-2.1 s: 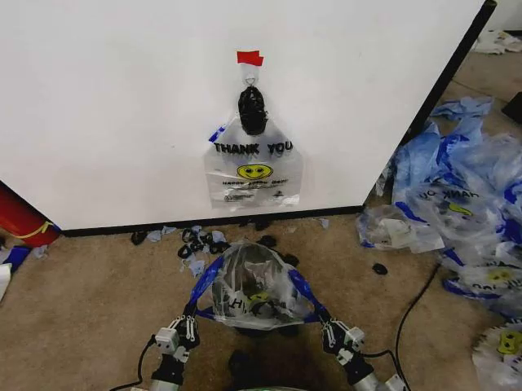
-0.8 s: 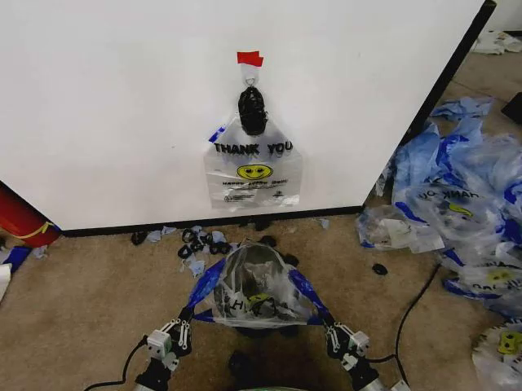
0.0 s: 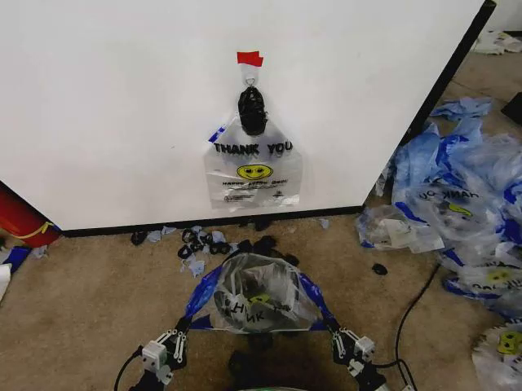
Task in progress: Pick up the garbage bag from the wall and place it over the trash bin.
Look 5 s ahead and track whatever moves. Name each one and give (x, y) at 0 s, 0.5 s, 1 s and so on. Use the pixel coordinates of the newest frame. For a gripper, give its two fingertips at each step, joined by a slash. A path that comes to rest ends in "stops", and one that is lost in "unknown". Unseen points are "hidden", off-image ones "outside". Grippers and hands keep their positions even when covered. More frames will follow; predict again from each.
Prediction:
robot's left gripper: (191, 309)/(191, 309) (186, 311)/(186, 311) (183, 308)/(183, 308) (181, 308)/(181, 308) (182, 306)/(182, 306) (176, 302)/(192, 308) (168, 298)/(200, 311) (167, 293)/(199, 305) (167, 279)/(198, 291) (169, 294)/(199, 306) (174, 304)/(205, 318)
robot's right gripper: (325, 312)/(325, 312) (326, 310)/(326, 310) (326, 307)/(326, 307) (327, 303)/(327, 303) (327, 302)/(327, 302) (335, 299)/(322, 305) (349, 300)/(324, 312) (347, 292)/(322, 306) (341, 287)/(315, 301) stops

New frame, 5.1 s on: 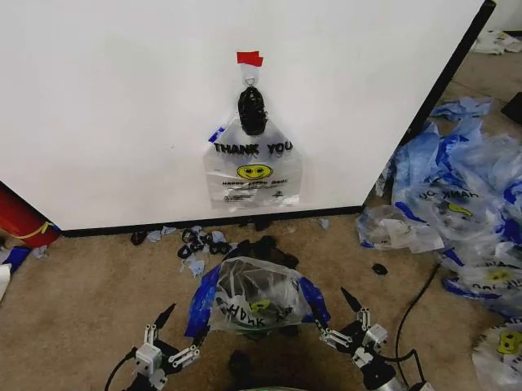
robot's left gripper: (175, 306)/(206, 320) (182, 307)/(212, 322) (185, 292)/(213, 310) (197, 288)/(223, 310) (199, 289)/(224, 314) (204, 296)/(228, 324) (208, 259)/(232, 286) (201, 242)/(227, 268) (197, 241)/(223, 265) stops
robot's right gripper: (341, 289)/(315, 304) (339, 287)/(313, 302) (338, 283)/(312, 296) (336, 279)/(310, 292) (335, 280)/(309, 292) (334, 279)/(308, 292) (335, 280)/(309, 293) (334, 280)/(308, 292) (336, 275)/(310, 287) (332, 268)/(306, 280) (321, 286)/(293, 294)

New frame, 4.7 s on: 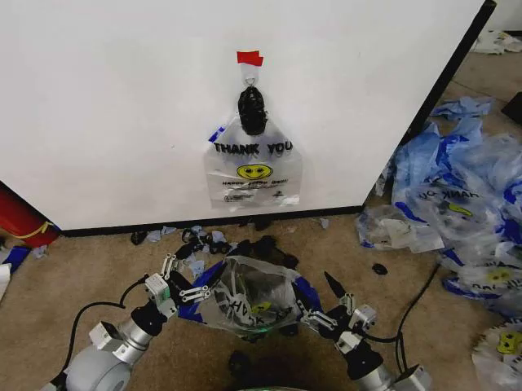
clear plastic bag with blue handles: (253, 295) (254, 296) (254, 296) (254, 296) (254, 296) (247, 309) (245, 319) (258, 310) (260, 307) (260, 308) (262, 298)
black mesh trash bin: (258, 288) (258, 288) (258, 288) (258, 288) (257, 290) (249, 297) (246, 302) (257, 293) (257, 289) (257, 289) (258, 283)
robot's left gripper: (197, 240)/(223, 263) (199, 243)/(225, 264) (198, 250)/(224, 271) (198, 251)/(224, 271) (198, 254)/(224, 274) (199, 257)/(224, 277) (199, 259)/(225, 279) (198, 249)/(225, 269) (202, 250)/(228, 271) (203, 256)/(228, 276) (202, 258)/(228, 278)
robot's right gripper: (325, 273)/(298, 284) (319, 298)/(291, 300) (311, 312)/(280, 306) (300, 315)/(271, 307) (286, 311)/(271, 307) (285, 309)/(275, 307) (286, 303)/(286, 302) (300, 282)/(299, 282) (295, 275)/(294, 275) (292, 274)/(292, 274) (293, 264)/(292, 264)

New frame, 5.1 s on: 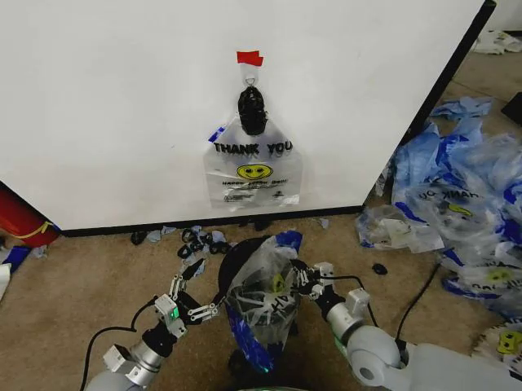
clear plastic bag with blue handles: (263, 296) (261, 290) (259, 283) (259, 283) (259, 283) (259, 288) (258, 293) (256, 289) (254, 284) (251, 284) (249, 288)
black mesh trash bin: (259, 281) (258, 277) (257, 274) (257, 274) (257, 274) (255, 277) (252, 281) (249, 278) (246, 274) (243, 274) (241, 276)
robot's left gripper: (202, 259)/(228, 279) (202, 269)/(228, 288) (201, 271)/(226, 290) (202, 273)/(228, 291) (200, 275)/(226, 293) (201, 275)/(227, 293) (200, 271)/(226, 289) (220, 255)/(246, 274) (217, 268)/(240, 286) (214, 266)/(237, 282) (219, 266)/(231, 274)
robot's right gripper: (292, 262)/(292, 262) (295, 257)/(283, 259) (310, 252)/(283, 255) (313, 276)/(282, 272) (306, 275)/(279, 272) (299, 272)/(289, 271) (290, 271)/(289, 271) (292, 260)/(291, 260) (284, 251)/(283, 251) (278, 251)/(277, 251) (279, 254)/(278, 254)

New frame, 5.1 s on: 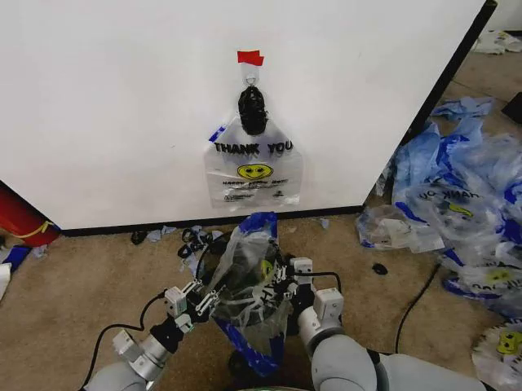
clear plastic bag with blue handles: (250, 289) (248, 293) (248, 295) (249, 293) (248, 290) (249, 286) (252, 285) (252, 286) (253, 286) (254, 283) (256, 280)
black mesh trash bin: (241, 277) (243, 282) (246, 292) (249, 292) (249, 289) (250, 282) (253, 277) stops
robot's left gripper: (220, 266)/(229, 272) (221, 268)/(222, 268) (210, 257)/(210, 257) (209, 257)/(209, 257) (207, 258)/(207, 258) (209, 261)/(210, 262) (217, 271)/(217, 271) (219, 276)/(219, 276) (219, 279)/(219, 279) (219, 283)/(219, 283) (217, 283)/(217, 284)
robot's right gripper: (279, 255)/(279, 255) (282, 260)/(282, 260) (287, 264)/(287, 264) (292, 263)/(291, 263) (292, 260)/(291, 260) (293, 251)/(293, 251) (295, 246)/(295, 246) (294, 244)/(294, 244) (296, 244)/(295, 244) stops

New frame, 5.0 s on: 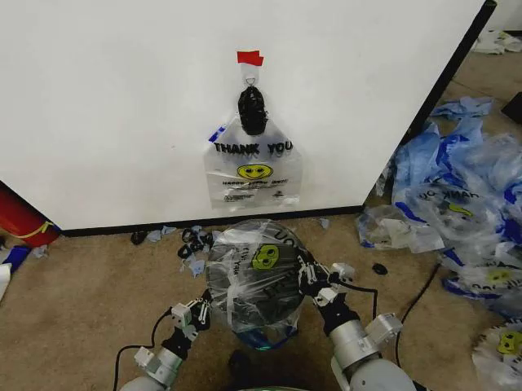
clear plastic bag with blue handles: (256, 280) (257, 279) (257, 277) (259, 276) (265, 274) (262, 266) (259, 259) (253, 260) (241, 263) (226, 266) (223, 274)
black mesh trash bin: (256, 275) (257, 274) (258, 274) (260, 273) (265, 271) (262, 264) (259, 257) (253, 258) (241, 261) (228, 266) (224, 274)
robot's left gripper: (217, 283)/(217, 284) (214, 279)/(215, 279) (201, 270)/(216, 276) (179, 264)/(206, 273) (152, 243)/(181, 244) (176, 220)/(189, 221) (210, 221)/(210, 221) (225, 235)/(225, 235) (227, 249)/(227, 249) (214, 254)/(214, 254) (218, 252)/(218, 252)
robot's right gripper: (299, 246)/(298, 246) (299, 246)/(299, 246) (299, 244)/(298, 244) (301, 244)/(301, 244) (308, 244)/(307, 244) (308, 237)/(307, 237) (299, 228)/(299, 228) (289, 230)/(289, 230) (273, 229)/(273, 229) (256, 226)/(256, 227) (251, 236)/(251, 236)

